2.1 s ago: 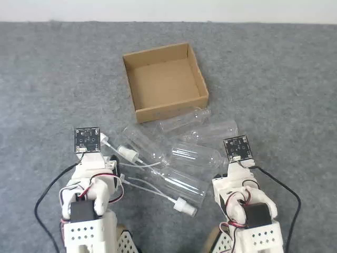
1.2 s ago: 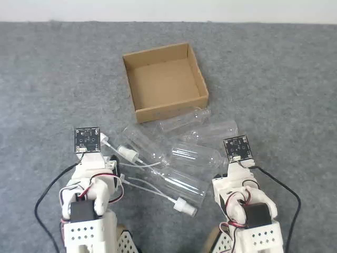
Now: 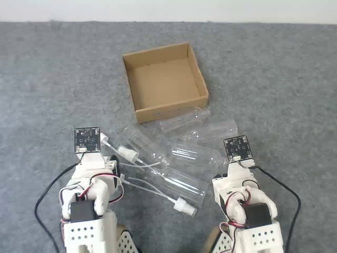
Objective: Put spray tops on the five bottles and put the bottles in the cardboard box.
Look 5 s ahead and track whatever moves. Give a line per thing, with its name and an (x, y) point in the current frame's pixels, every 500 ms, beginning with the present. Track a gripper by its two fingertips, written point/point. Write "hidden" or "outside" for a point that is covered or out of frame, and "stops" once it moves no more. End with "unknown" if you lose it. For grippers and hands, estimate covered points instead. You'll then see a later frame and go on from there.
right gripper: (221, 175)/(231, 173) (221, 175)/(231, 173) (221, 175)/(230, 173) (220, 175)/(229, 173) (227, 163)/(236, 161) (239, 143)/(247, 141) (233, 139)/(242, 133) (200, 160)/(215, 142) (174, 178)/(192, 151) (164, 188)/(179, 160) (168, 195)/(183, 169)

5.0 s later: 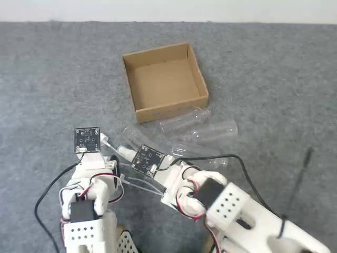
white spray top with tube: (140, 161) (140, 161) (140, 161) (143, 157) (142, 146) (143, 160) stops
white spray top with tube: (128, 183) (128, 183) (124, 189) (121, 193) stops
right gripper: (168, 195)/(183, 169) (172, 197)/(184, 171) (173, 194)/(184, 173) (183, 179)/(197, 161) (199, 167)/(218, 153) (229, 154)/(253, 148) (235, 153)/(259, 148) (241, 152)/(264, 148) stops

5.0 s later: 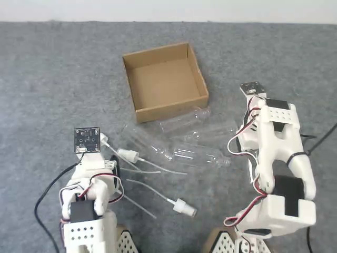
clear plastic bottle: (257, 164) (257, 166) (257, 167) (256, 169) (256, 171) hidden hidden (208, 151) (204, 149) (206, 145) (209, 143)
left gripper: (100, 162)/(112, 157) (100, 162)/(112, 157) (100, 162)/(112, 157) (100, 162)/(112, 157) (100, 162)/(112, 157) (100, 162)/(112, 157) (100, 162)/(112, 157) (100, 162)/(112, 157) (100, 162)/(112, 157) (100, 162)/(112, 157) (91, 153)/(105, 149)
right gripper: (242, 153)/(264, 149) (242, 158)/(265, 154) (242, 160)/(264, 156) (241, 162)/(264, 158) (240, 157)/(263, 151) (230, 146)/(254, 136) (209, 148)/(233, 134) (187, 150)/(213, 132) (180, 152)/(205, 132) (188, 146)/(213, 128) (192, 141)/(216, 124)

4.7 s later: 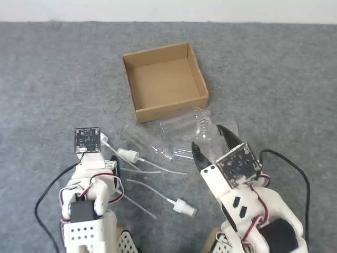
white spray top with tube: (111, 147) (111, 147) (111, 147) (111, 147) (111, 147) (111, 147) (111, 147) (111, 147) (110, 147) (106, 149) (97, 144)
white spray top with tube: (116, 168) (116, 168) (116, 168) (116, 168) (116, 168) (116, 168) (116, 168) (116, 168) (116, 168) (113, 172) (108, 178)
left gripper: (100, 162)/(112, 157) (85, 147)/(100, 143) (70, 131)/(87, 130) (71, 131)/(90, 129) (79, 133)/(98, 129) (81, 127)/(98, 118) (84, 128)/(100, 119) (86, 132)/(102, 123) (89, 136)/(103, 128) (91, 137)/(101, 131) (87, 127)/(96, 124)

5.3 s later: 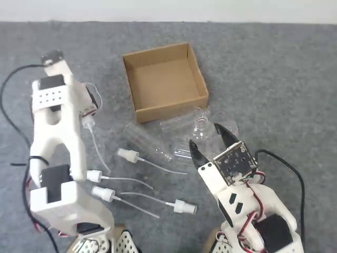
clear plastic bottle: (208, 142) (204, 141) (200, 142) (196, 142) (190, 142) (187, 143) (185, 144) (184, 144) stops
white spray top with tube: (92, 132) (85, 108) (92, 96) (105, 87) (131, 77) (138, 74) (150, 81) (158, 87) (154, 85) (153, 84) (156, 85)
left gripper: (82, 115)/(91, 111) (74, 88)/(84, 83) (77, 70)/(88, 65) (87, 56)/(100, 51) (114, 44)/(131, 42) (120, 44)/(139, 42) (134, 51)/(152, 50) (144, 57)/(161, 58) (140, 56)/(157, 56) (138, 54)/(155, 54) (142, 56)/(159, 56)
right gripper: (191, 140)/(215, 123) (188, 138)/(211, 122) (184, 139)/(206, 123) (179, 141)/(201, 124) (174, 140)/(195, 122) (171, 141)/(190, 123) (169, 142)/(189, 123) (169, 143)/(187, 124) stops

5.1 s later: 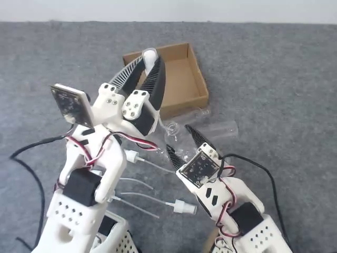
clear plastic bottle: (182, 144) (179, 145) (179, 145) (179, 145) (180, 144) (184, 142) (187, 141) (192, 139) (200, 135) stops
white spray top with tube: (156, 85) (157, 86) (137, 83) (144, 85) (161, 97) (169, 106) (178, 116) (187, 121) (195, 121) stops
left gripper: (143, 56)/(160, 56) (144, 57)/(161, 56) (119, 57)/(138, 55) (127, 57)/(145, 57) (149, 68)/(165, 68) (157, 77)/(172, 78) (168, 91)/(182, 92) (176, 100)/(191, 104) (180, 103)/(201, 114) (160, 100)/(182, 108) (139, 97)/(164, 102)
right gripper: (167, 144)/(185, 125) (164, 145)/(181, 125) (164, 145)/(181, 125) (164, 145)/(181, 125) (165, 144)/(182, 124) (168, 141)/(186, 122) (170, 141)/(188, 121) (175, 137)/(195, 119) (183, 132)/(205, 116) (183, 130)/(205, 116) (183, 128)/(206, 115)

